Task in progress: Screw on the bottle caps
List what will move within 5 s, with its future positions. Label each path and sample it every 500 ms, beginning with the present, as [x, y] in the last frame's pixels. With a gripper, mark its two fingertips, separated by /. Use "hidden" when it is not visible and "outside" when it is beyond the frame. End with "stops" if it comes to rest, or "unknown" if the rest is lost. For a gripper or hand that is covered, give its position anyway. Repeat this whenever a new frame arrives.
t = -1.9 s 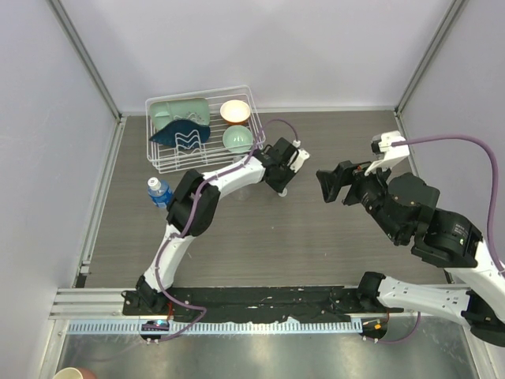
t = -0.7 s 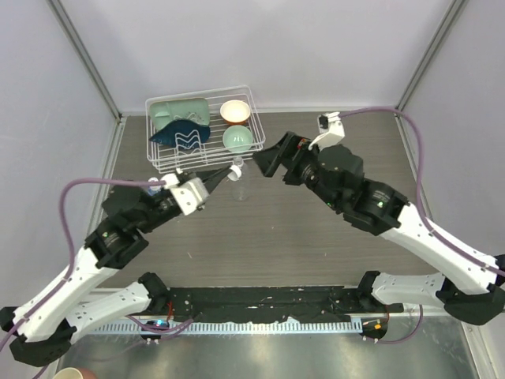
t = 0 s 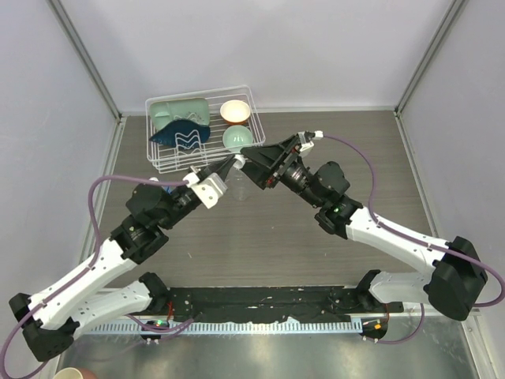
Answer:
clear plastic bottle: [240, 179] [240, 179] [240, 179] [240, 179] [240, 179] [240, 179] [240, 179] [240, 179] [241, 181] [245, 191] [249, 222]
white and blue bottle cap: [239, 161] [241, 159] [241, 162] [239, 163] [238, 165] [260, 161] [281, 162] hidden hidden hidden hidden
robot's left gripper: [236, 157]/[236, 157] [238, 155]/[238, 155] [238, 158]/[238, 158] [236, 159]/[236, 159] [230, 155]/[238, 165] [202, 153]/[231, 175] [222, 162]/[245, 179] [230, 163]/[252, 174] [234, 152]/[256, 164] [254, 172]/[262, 180] [271, 214]/[277, 225]
robot's right gripper: [243, 149]/[240, 163] [243, 148]/[237, 161] [241, 150]/[235, 160] [237, 152]/[234, 158] [234, 155]/[232, 160] [263, 150]/[265, 152] [272, 158]/[278, 160] [297, 152]/[303, 152] [295, 160]/[302, 160] [299, 162]/[306, 161] [312, 159]/[319, 158]

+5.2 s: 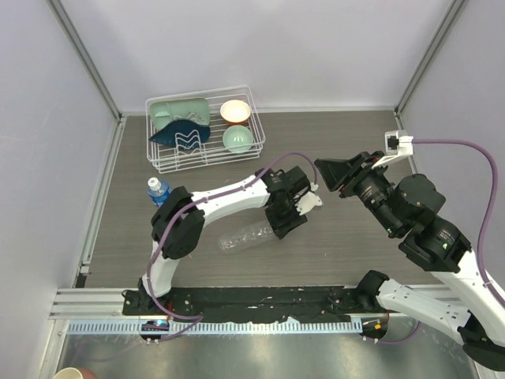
clear plastic bottle: [250, 236] [252, 238] [252, 239] [253, 241] [254, 243] [250, 207] [248, 212] [243, 222] [237, 222] stops
robot's left gripper: [276, 227]/[281, 237] [275, 223]/[284, 246] [262, 219]/[268, 245] [238, 236]/[240, 263] [234, 240]/[237, 262] [235, 226]/[237, 239] [230, 218]/[236, 232] [252, 226]/[256, 240] [248, 230]/[251, 243] stops
robot's right gripper: [317, 160]/[325, 159] [315, 162]/[323, 161] [314, 162]/[323, 161] [312, 160]/[320, 160] [311, 159]/[320, 159] [313, 153]/[322, 152] [301, 143]/[309, 140] [268, 164]/[274, 158] [235, 184]/[241, 175] [230, 186]/[235, 177] [228, 192]/[233, 183]

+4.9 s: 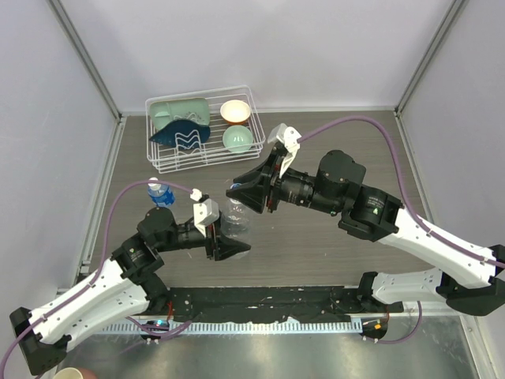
clear plastic bottle: [236, 222] [235, 222] [235, 217] [233, 217] [231, 219] [231, 220] [231, 215] [227, 212] hidden [217, 189] [224, 213]
white and blue bottle cap: [235, 189] [237, 191] [237, 182] [235, 181] [232, 186] [230, 188] [234, 180] hidden hidden [211, 167] [221, 189]
robot's left gripper: [247, 230]/[250, 244] [245, 231]/[248, 245] [244, 225]/[248, 238] [243, 225]/[246, 238] [243, 226]/[245, 240] [243, 227]/[245, 241] [241, 221]/[245, 233] [231, 214]/[238, 225] [230, 212]/[237, 223] [230, 192]/[238, 204] [241, 213]/[244, 228]
robot's right gripper: [228, 190]/[233, 181] [229, 194]/[234, 185] [227, 185]/[233, 176] [224, 185]/[229, 177] [220, 191]/[223, 182] [220, 195]/[224, 186] [222, 183]/[230, 177] [225, 182]/[236, 181] [228, 186]/[252, 182] [226, 209]/[251, 193] [249, 224]/[261, 193]

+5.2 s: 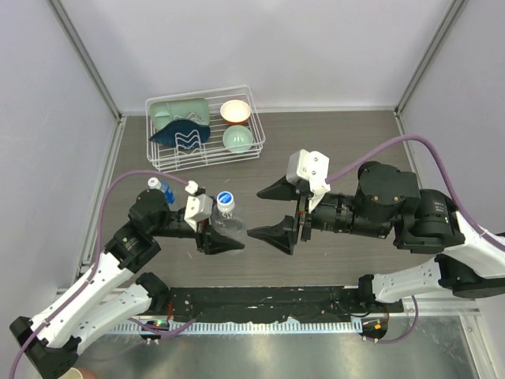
clear plastic bottle: [227, 223] [224, 240] [220, 247] [221, 247] [222, 243] [223, 223] [223, 205] [223, 208] [226, 224] [226, 236] [226, 242]
white and blue bottle cap: [225, 199] [221, 219] [215, 228] [214, 228] [216, 223] [220, 198] [222, 176] hidden [227, 202] [227, 214] [226, 220]
robot's left gripper: [245, 228]/[244, 244] [241, 254]/[234, 270] [241, 255]/[233, 271] [240, 256]/[232, 272] [241, 252]/[234, 269] [239, 223]/[241, 238] [225, 210]/[232, 220] [229, 201]/[236, 214] [239, 223]/[241, 238] [241, 248]/[237, 263] [240, 249]/[236, 264]
robot's right gripper: [248, 229]/[257, 194] [223, 236]/[223, 201] [218, 245]/[213, 214] [216, 238]/[212, 208] [215, 232]/[213, 219] [221, 199]/[226, 189] [217, 174]/[226, 170] [206, 183]/[229, 166] [229, 220]/[236, 188] [234, 234]/[230, 203] [221, 229]/[219, 215]

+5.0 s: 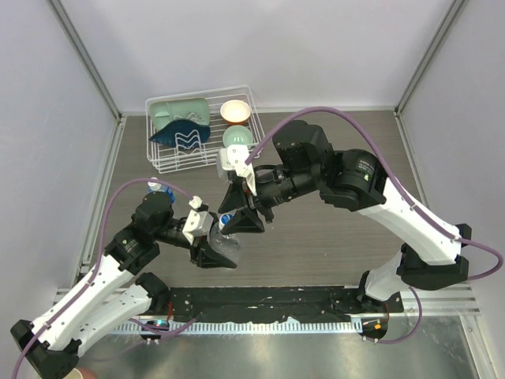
clear plastic bottle: [226, 242] [225, 232] [223, 203] [222, 203] [224, 232] [221, 252] [222, 253] [222, 252] [221, 250] [218, 233] [216, 215]
robot's left gripper: [240, 249]/[236, 264] [240, 239]/[239, 254] [224, 206]/[232, 217] [224, 201]/[232, 212] [237, 233]/[238, 248] [236, 262]/[230, 277] [237, 263]/[230, 277] [237, 262]/[230, 276] [236, 261]/[230, 275] [238, 244]/[236, 259] [222, 213]/[229, 224]
robot's right gripper: [222, 231]/[219, 213] [221, 215]/[222, 203] [215, 172]/[224, 166] [196, 170]/[223, 157] [214, 190]/[231, 164] [230, 227]/[228, 198] [218, 242]/[214, 221] [217, 236]/[214, 217] [219, 230]/[217, 216] [219, 221]/[219, 209] [219, 186]/[227, 180]

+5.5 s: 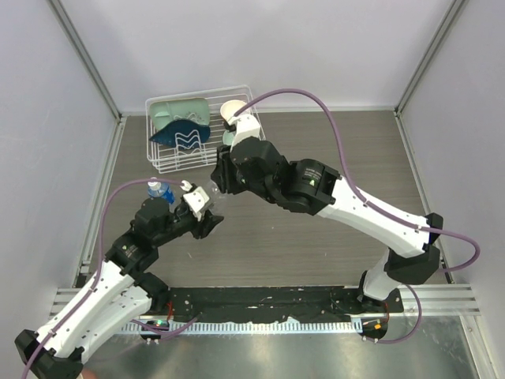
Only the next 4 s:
clear plastic bottle: [213, 197] [218, 231] [222, 250] [222, 248] [223, 236] [218, 207] [218, 203] stops
white and blue bottle cap: hidden [230, 212] [228, 227] [227, 224] [227, 214] hidden [223, 180] [220, 177] [217, 173]
robot's left gripper: [215, 206]/[224, 217] [233, 231]/[234, 246] [236, 256]/[231, 270] [236, 255]/[231, 270] [235, 239]/[234, 254] [223, 211]/[229, 223] [221, 205]/[228, 217] stops
robot's right gripper: [217, 173]/[226, 170] [221, 174]/[240, 155] [225, 225]/[224, 199] [219, 234]/[218, 222] [219, 215]/[222, 204] [216, 182]/[225, 176] [202, 173]/[226, 162] [210, 171]/[230, 157] [210, 181]/[220, 173]

